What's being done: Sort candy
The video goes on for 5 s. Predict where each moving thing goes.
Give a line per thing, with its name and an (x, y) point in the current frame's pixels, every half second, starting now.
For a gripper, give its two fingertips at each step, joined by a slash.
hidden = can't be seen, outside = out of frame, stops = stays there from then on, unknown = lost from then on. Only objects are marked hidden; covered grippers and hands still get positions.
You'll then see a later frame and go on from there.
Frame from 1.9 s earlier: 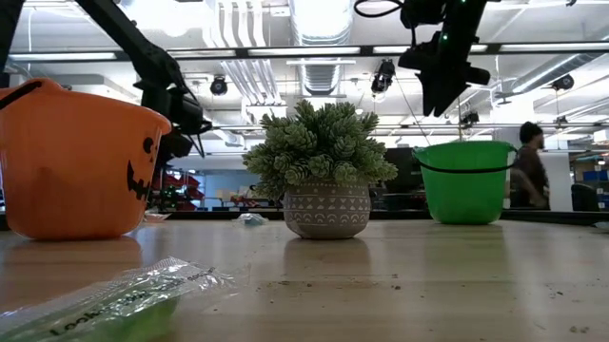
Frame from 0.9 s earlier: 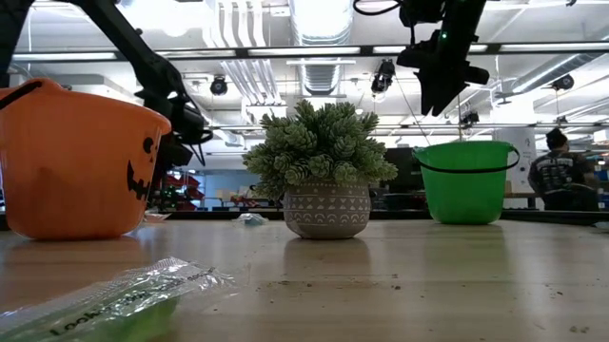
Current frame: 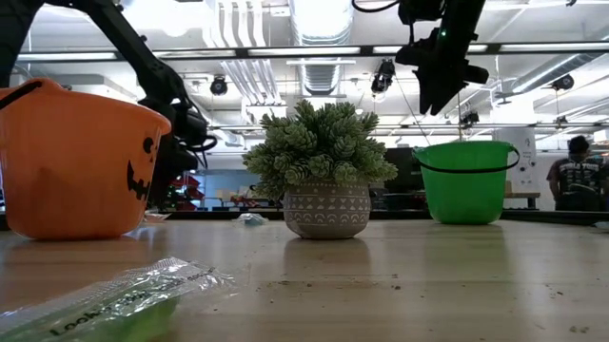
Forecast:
robot's left gripper: (145, 204)/(156, 204) (148, 207)/(159, 207) (145, 207)/(157, 208) (143, 208)/(155, 210) (143, 209)/(156, 210) (145, 208)/(160, 210) (150, 207)/(167, 209) (146, 207)/(164, 210) (145, 207)/(163, 210) (144, 209)/(162, 212) (144, 217)/(162, 221)

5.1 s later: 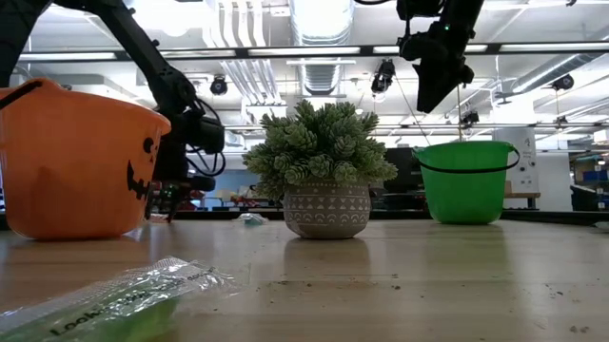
small orange candy in clear wrapper: (157, 218) (159, 218) (162, 218) (170, 218) (174, 218) (175, 218) (176, 212) (177, 203) (179, 194) (187, 141) (177, 102)
robot's left gripper: (147, 218)/(166, 220) (151, 215)/(168, 218) (152, 218)/(169, 221) (165, 219)/(176, 220) (160, 221)/(180, 222) (165, 220)/(181, 221) (170, 221)/(171, 221) (172, 218)/(172, 218) (177, 196)/(177, 196) (186, 145)/(186, 145) (169, 106)/(169, 106)

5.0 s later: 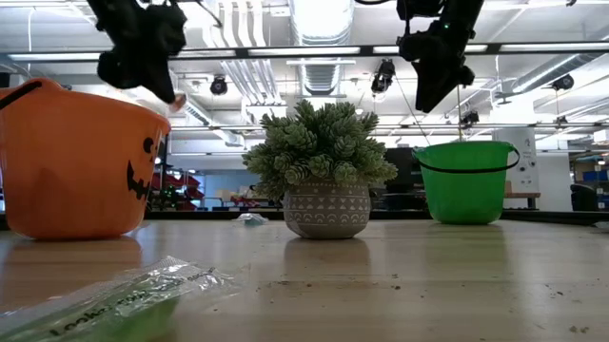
small orange candy in clear wrapper: (177, 102) (129, 38) hidden hidden hidden hidden hidden hidden hidden hidden hidden
robot's left gripper: (169, 106)/(169, 106) (112, 40)/(112, 40) outside outside outside outside outside outside outside outside outside
robot's right gripper: (420, 108)/(425, 112) (415, 107)/(423, 112) (393, 95)/(402, 102) (385, 85)/(395, 93) (400, 83)/(410, 91) (497, 35)/(511, 44) (600, 2)/outside outside outside outside outside

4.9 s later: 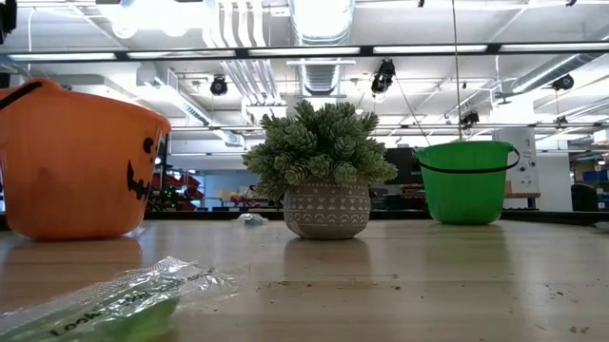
red Skittles packet: hidden hidden hidden (603, 63) (485, 160) (449, 226) (447, 237) (447, 237) (447, 237) (447, 237) (452, 235)
robot's right gripper: outside outside outside outside (466, 19)/(466, 20) (367, 17)/(367, 17) (395, 22)/(400, 27) (421, 83)/(450, 97) (422, 130)/(455, 146) (424, 143)/(458, 161) (437, 194)/(469, 200)

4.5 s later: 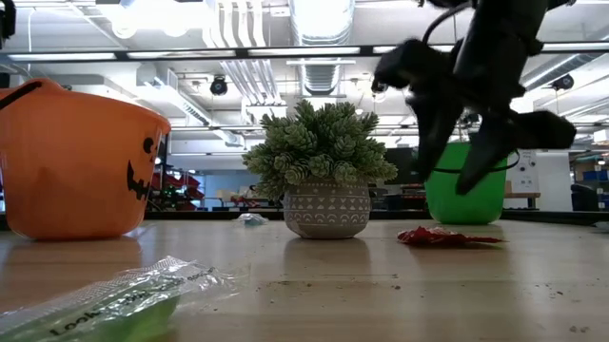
red Skittles packet: (447, 237) (452, 235) (457, 234) (465, 232) (475, 209) (480, 155) (404, 212) (367, 247) stops
robot's right gripper: (424, 143)/(458, 161) (437, 194)/(469, 200) (448, 222)/(481, 226) (501, 262)/(507, 262) (495, 235)/(495, 235) (500, 145)/(500, 145) outside outside outside/(388, 10) (416, 54)/(412, 96) (434, 132)/(408, 154)

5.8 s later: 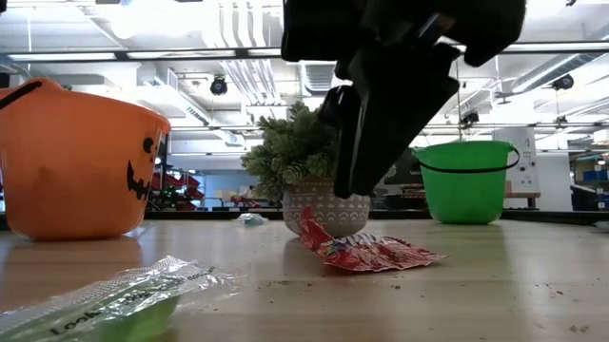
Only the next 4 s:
red Skittles packet: (367, 249) (367, 249) (368, 248) (382, 247) (399, 245) stops
robot's right gripper: (353, 112)/(337, 135) (364, 134)/(345, 155) (375, 204)/(353, 212) (412, 258)/(411, 258) (405, 184)/(405, 184) (406, 159)/(406, 159) (430, 157)/(423, 169) (399, 149)/(403, 175) (386, 132)/(404, 165)

